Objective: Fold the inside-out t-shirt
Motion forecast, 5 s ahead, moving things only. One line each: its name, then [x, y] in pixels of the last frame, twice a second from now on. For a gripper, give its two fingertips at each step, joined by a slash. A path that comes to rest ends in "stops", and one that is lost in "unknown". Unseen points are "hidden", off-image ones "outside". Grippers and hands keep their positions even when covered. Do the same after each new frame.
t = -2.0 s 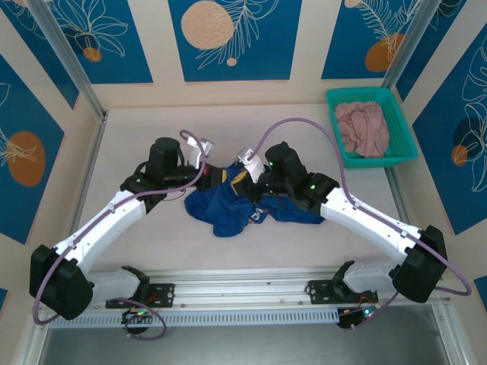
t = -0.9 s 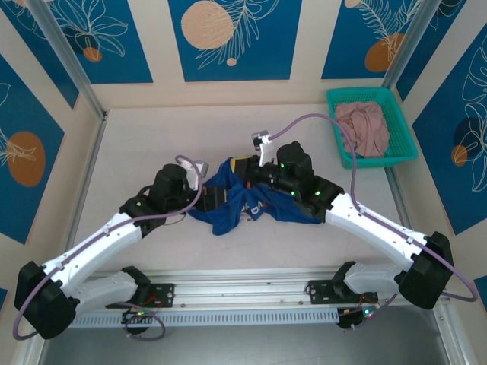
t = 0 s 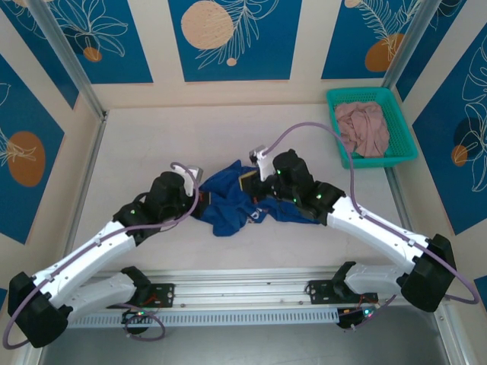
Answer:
robot's left gripper: [209, 195]/[209, 195] [206, 198]/[206, 198] [206, 198]/[206, 198] [206, 198]/[206, 198] [208, 200]/[208, 200] [209, 207]/[220, 211] [206, 214]/[219, 217] [216, 227]/[224, 230] [231, 247]/[245, 258] [229, 242]/[249, 260] [223, 222]/[244, 235]
robot's right gripper: [240, 179]/[241, 179] [237, 214]/[243, 207] [225, 220]/[232, 212] [221, 226]/[229, 218] [231, 209]/[231, 209] [234, 192]/[234, 192] [235, 190]/[236, 190] [272, 210]/[273, 210] [289, 229]/[297, 229] [289, 225]/[303, 226] [277, 219]/[290, 218]

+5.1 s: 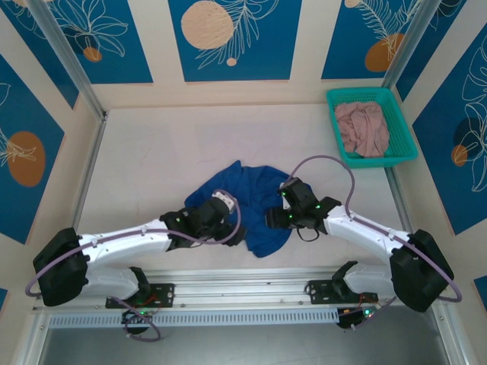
blue t-shirt: [254, 205] [254, 205] [254, 205] [251, 198] [237, 160] [233, 169] [234, 185] [235, 185] [237, 185] [238, 185] [240, 188]
robot's left gripper: [219, 218]/[240, 229] [189, 201]/[214, 203] [177, 201]/[198, 197] [194, 197]/[201, 196] [192, 137]/[193, 137] [203, 213]/[214, 215] [194, 210]/[209, 211] [190, 210]/[205, 211] [211, 197]/[227, 201] [230, 187]/[230, 187] [229, 191]/[229, 191]
robot's right gripper: [270, 220]/[283, 218] [270, 234]/[281, 233] [251, 174]/[265, 172] [234, 165]/[239, 165] [251, 110]/[251, 110] [273, 208]/[283, 207] [238, 193]/[249, 188] [234, 183]/[238, 180] [242, 162]/[242, 162] [245, 166]/[245, 166] [258, 177]/[267, 174]

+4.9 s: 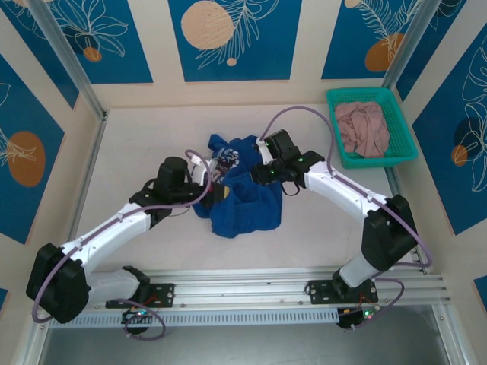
robot's left gripper: [228, 190]/[228, 190] [228, 193]/[228, 193] [227, 193]/[227, 193] [206, 187]/[206, 187] [187, 190]/[200, 192] [210, 203]/[219, 205] [226, 197]/[228, 197] [210, 183]/[210, 183] [230, 200]/[238, 204] [241, 195]/[250, 198] [239, 197]/[239, 197]
robot's right gripper: [255, 174]/[262, 172] [252, 198]/[261, 193] [241, 191]/[247, 188] [252, 182]/[253, 182] [241, 185]/[241, 185] [240, 182]/[240, 182] [242, 184]/[242, 184] [260, 174]/[260, 174] [257, 175]/[257, 175] [256, 177]/[256, 177] [262, 174]/[263, 174]

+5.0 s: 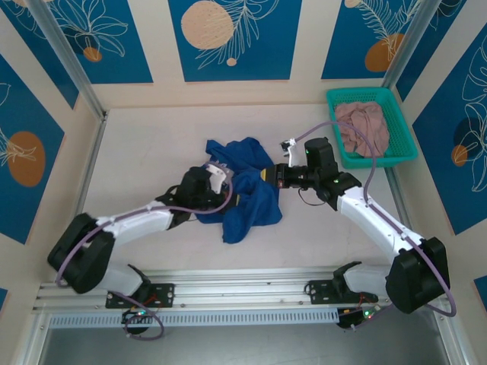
robot's left gripper: [238, 197]/[238, 197] [219, 192]/[219, 192] [219, 200]/[219, 200] [219, 200]/[219, 200] [219, 201]/[219, 201] [219, 201]/[219, 201] [213, 197]/[213, 197] [215, 205]/[215, 205] [210, 203]/[220, 209] [236, 192]/[245, 201] [243, 198]/[243, 198]
robot's right gripper: [263, 174]/[263, 174] [265, 176]/[266, 176] [255, 191]/[261, 189] [242, 205]/[244, 203] [236, 208]/[241, 203] [235, 204]/[236, 204] [245, 191]/[245, 191] [255, 189]/[256, 189] [256, 188]/[256, 188] [254, 189]/[254, 189] [264, 192]/[265, 192]

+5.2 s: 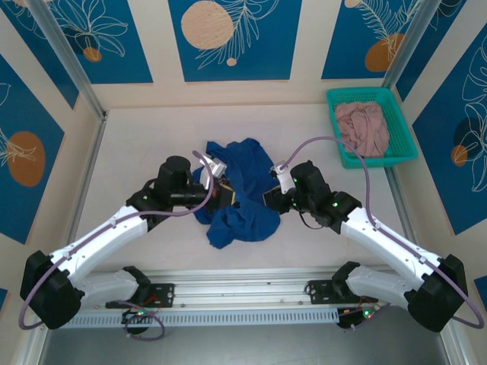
robot's left gripper: [238, 194]/[238, 194] [236, 196]/[236, 196] [230, 195]/[230, 195] [211, 194]/[221, 199] [222, 205]/[232, 211] [233, 200]/[233, 200] [213, 191]/[213, 192] [196, 194]/[206, 197] [214, 192]/[226, 200] [224, 190]/[232, 196] [225, 188]/[225, 188]
robot's right gripper: [265, 195]/[270, 192] [239, 219]/[249, 203] [245, 199]/[245, 198] [242, 195]/[242, 194] [241, 190]/[241, 190] [245, 188]/[246, 187] [258, 183]/[259, 183] [241, 190]/[241, 190] [235, 192]/[235, 191] [234, 192]/[234, 192] [238, 193]/[239, 192]

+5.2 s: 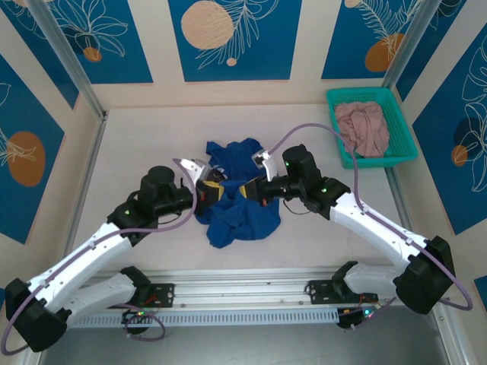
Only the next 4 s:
robot's left gripper: [222, 188]/[222, 188] [203, 185]/[203, 185] [189, 191]/[199, 193] [200, 195]/[216, 201] [201, 187]/[210, 190] [201, 187]/[201, 187] [188, 192]/[188, 192] [185, 196]/[197, 198] [220, 198]/[237, 211]
robot's right gripper: [241, 189]/[241, 189] [237, 191]/[238, 190] [226, 190]/[226, 190] [223, 188]/[223, 188] [225, 190]/[226, 189] [236, 189]/[236, 189] [249, 183]/[250, 182] [235, 186]/[235, 186] [233, 181]/[233, 181]

